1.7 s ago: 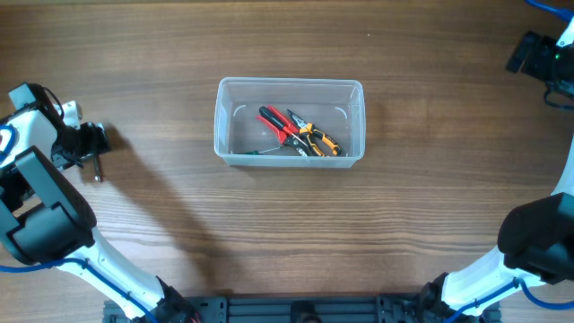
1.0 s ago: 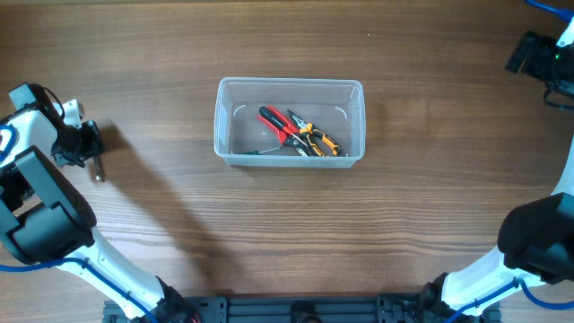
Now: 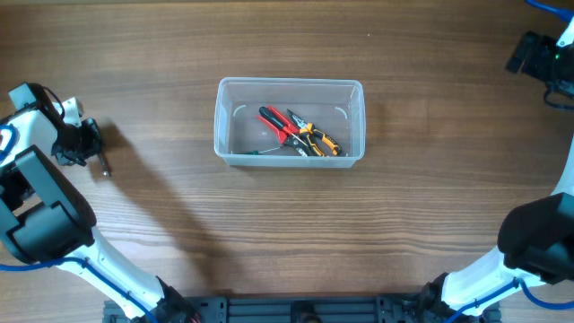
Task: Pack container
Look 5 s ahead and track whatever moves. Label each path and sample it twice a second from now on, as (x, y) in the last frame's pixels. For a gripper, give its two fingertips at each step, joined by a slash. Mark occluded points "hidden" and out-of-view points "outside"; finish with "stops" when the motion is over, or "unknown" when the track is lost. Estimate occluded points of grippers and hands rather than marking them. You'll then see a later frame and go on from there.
silver metal socket wrench: (98, 149) (168, 136) (238, 123) (294, 113) (291, 120) (288, 126) (281, 130) (273, 133) stops
robot's left gripper: (101, 148)/(101, 148) (89, 105)/(89, 105) (255, 80)/(256, 80) (301, 114)/(301, 114) (297, 126)/(297, 126) (292, 124)/(292, 124) (289, 127)/(292, 129) (280, 90)/(313, 109) (209, 40)/(258, 59) (91, 90)/(153, 91) (93, 138)/(158, 140)

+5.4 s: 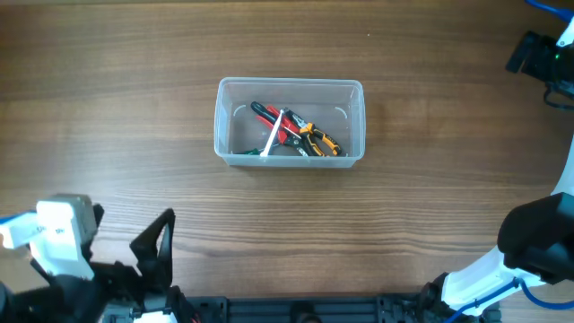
robot's left gripper: (105, 209)/(172, 214) (117, 233)/(181, 239) (114, 183)/(182, 201) (140, 174)/(195, 184) (135, 174)/(184, 172) (150, 176)/(197, 176) (154, 177)/(202, 180) stops
robot's right gripper: (514, 60)/(562, 80) (514, 60)/(562, 80) (514, 60)/(562, 80) (514, 60)/(562, 80) (514, 60)/(562, 80) (514, 60)/(562, 80) (514, 60)/(562, 80) (514, 60)/(562, 80) (514, 60)/(562, 80) (514, 60)/(562, 80) (530, 22)/outside

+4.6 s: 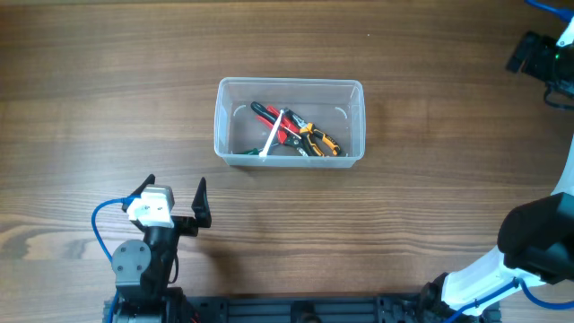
robot's right gripper: (514, 59)/(562, 79) (539, 3)/outside (526, 45)/outside (502, 115)/(558, 128) (466, 124)/(512, 136) (448, 140)/(498, 148) (428, 155)/(478, 157) (418, 160)/(467, 162) (415, 163)/(464, 164) stops

